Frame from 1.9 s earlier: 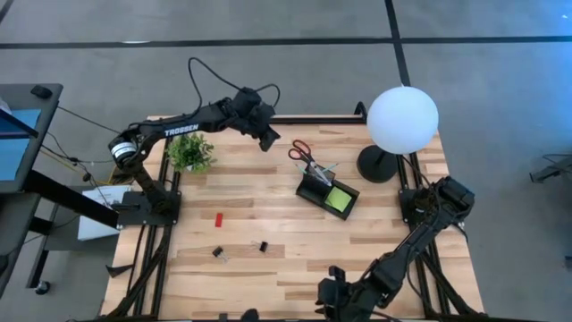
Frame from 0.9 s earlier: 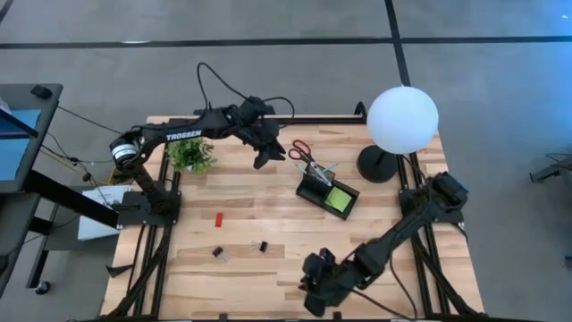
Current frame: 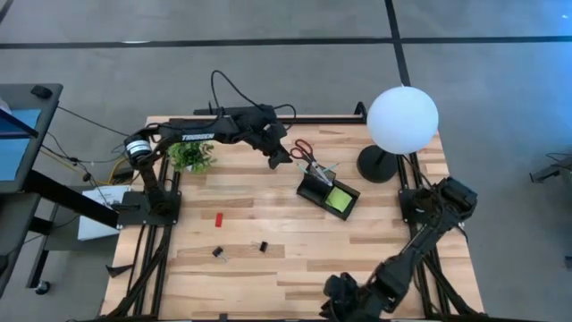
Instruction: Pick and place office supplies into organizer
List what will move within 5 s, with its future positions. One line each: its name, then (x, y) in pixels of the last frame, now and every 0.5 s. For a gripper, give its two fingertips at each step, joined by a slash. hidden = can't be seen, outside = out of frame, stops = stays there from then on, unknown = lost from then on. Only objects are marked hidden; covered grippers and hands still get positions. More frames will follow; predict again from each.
robot's left gripper: (290, 156)/(292, 161) (290, 149)/(292, 154) (289, 146)/(291, 151) (294, 148)/(296, 154) (300, 152)/(301, 157) (301, 148)/(303, 152) (304, 149)/(304, 150) (298, 146)/(298, 147) (304, 155)/(304, 157) (304, 151)/(304, 156) (303, 149)/(304, 158)
robot's right gripper: (319, 315)/(320, 309) (325, 315)/(326, 309) (322, 310)/(324, 305) (318, 306)/(321, 301) (320, 307)/(322, 302) (322, 304)/(324, 299) stops

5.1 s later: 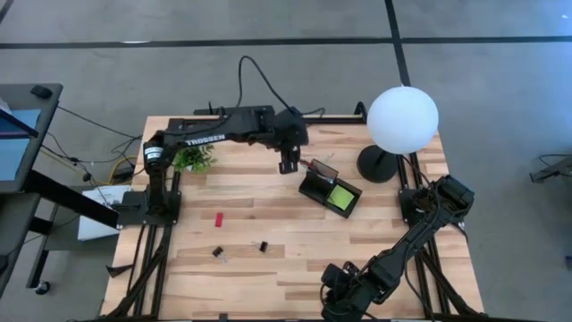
robot's left gripper: (299, 145)/(300, 154) (276, 126)/(279, 136) (245, 148)/(249, 159) (227, 195)/(230, 207) (209, 214)/(213, 224) (204, 214)/(209, 223) (203, 218)/(208, 227) (202, 219)/(206, 229) stops
robot's right gripper: (325, 302)/(327, 297) (326, 304)/(328, 299) (310, 292)/(313, 288) (283, 286)/(284, 281) (285, 264)/(287, 258) (273, 257)/(274, 252) (268, 257)/(269, 251) (264, 251)/(267, 235) (258, 250)/(262, 237) stops

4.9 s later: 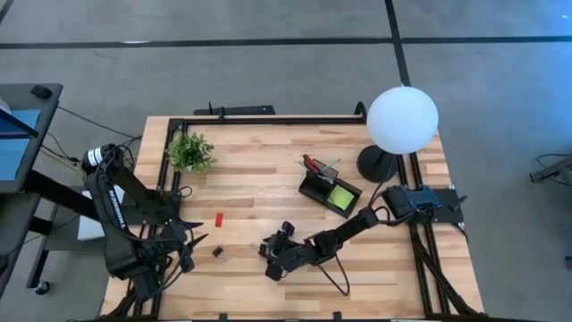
black binder clip: (261, 249) (260, 246) (260, 246) (260, 245) (260, 244) (261, 242) (261, 242) (262, 240) (263, 239) (279, 220) (299, 197)
robot's right gripper: (258, 253)/(263, 241) (261, 255)/(265, 243) (260, 252)/(265, 241) (259, 252)/(265, 241) (261, 249)/(266, 237) (261, 247)/(267, 236) (259, 246)/(265, 235) (261, 243)/(266, 232) (261, 243)/(264, 236) (262, 231)/(266, 225) (308, 198)/(314, 194)

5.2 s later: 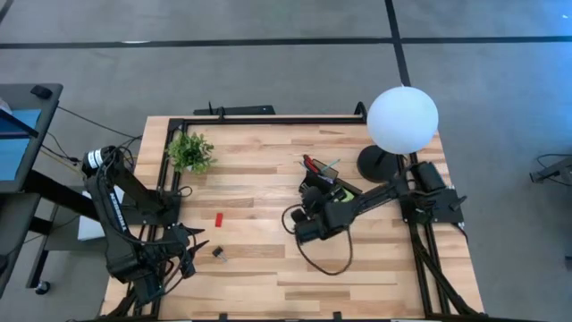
robot's left gripper: (204, 229)/(208, 239) (204, 229)/(208, 239) (205, 231)/(209, 241) (203, 234)/(207, 244) (202, 243)/(206, 252) (201, 238)/(206, 245) (200, 242)/(206, 249) (218, 240)/(223, 247) (240, 239)/(245, 247) (259, 232)/(264, 240) (257, 225)/(260, 233)
robot's right gripper: (309, 195)/(316, 190) (310, 190)/(319, 186) (306, 193)/(316, 188) (277, 226)/(283, 221) (262, 240)/(266, 234) (250, 242)/(255, 231) (250, 252)/(255, 239) (250, 248)/(254, 237) (259, 263)/(263, 251) (277, 271)/(283, 259) (277, 265)/(282, 254)

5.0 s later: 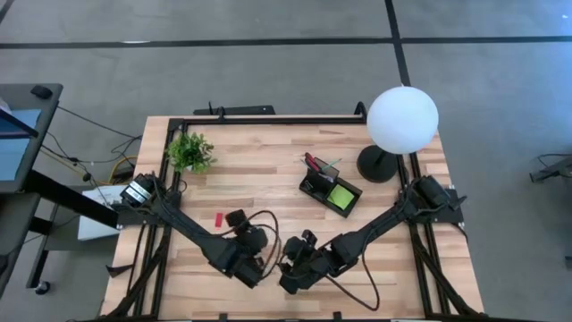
black binder clip: hidden (256, 241) (256, 241) (256, 241) hidden (268, 241) hidden hidden hidden hidden (269, 234)
robot's left gripper: (257, 225)/(260, 233) (224, 237)/(227, 245) (240, 237)/(241, 240) (256, 245)/(256, 245) (272, 251)/(272, 251) (270, 251)/(270, 251) (272, 247)/(272, 247) (272, 249)/(272, 249) (277, 236)/(277, 236) (284, 228)/(284, 228) (257, 205)/(257, 205)
robot's right gripper: (277, 265)/(282, 254) (275, 257)/(276, 255) (272, 250)/(272, 250) (273, 250)/(273, 250) (274, 256)/(274, 256) (278, 265)/(278, 265) (279, 274)/(279, 274) (299, 273)/(299, 273) (294, 264)/(294, 264) (294, 266)/(294, 266) (307, 269)/(307, 269)

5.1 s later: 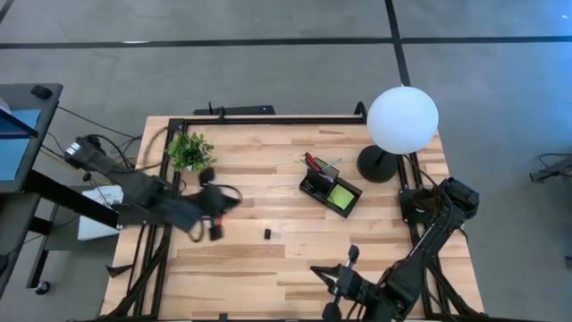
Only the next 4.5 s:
robot's left gripper: (243, 201)/(243, 201) (232, 227)/(232, 227) (239, 222)/(238, 232) (253, 227)/(251, 241) (270, 228)/(269, 242) (266, 227)/(265, 240) (267, 225)/(266, 238) stops
robot's right gripper: (310, 268)/(310, 268) (310, 261)/(310, 261) (303, 249)/(303, 249) stops

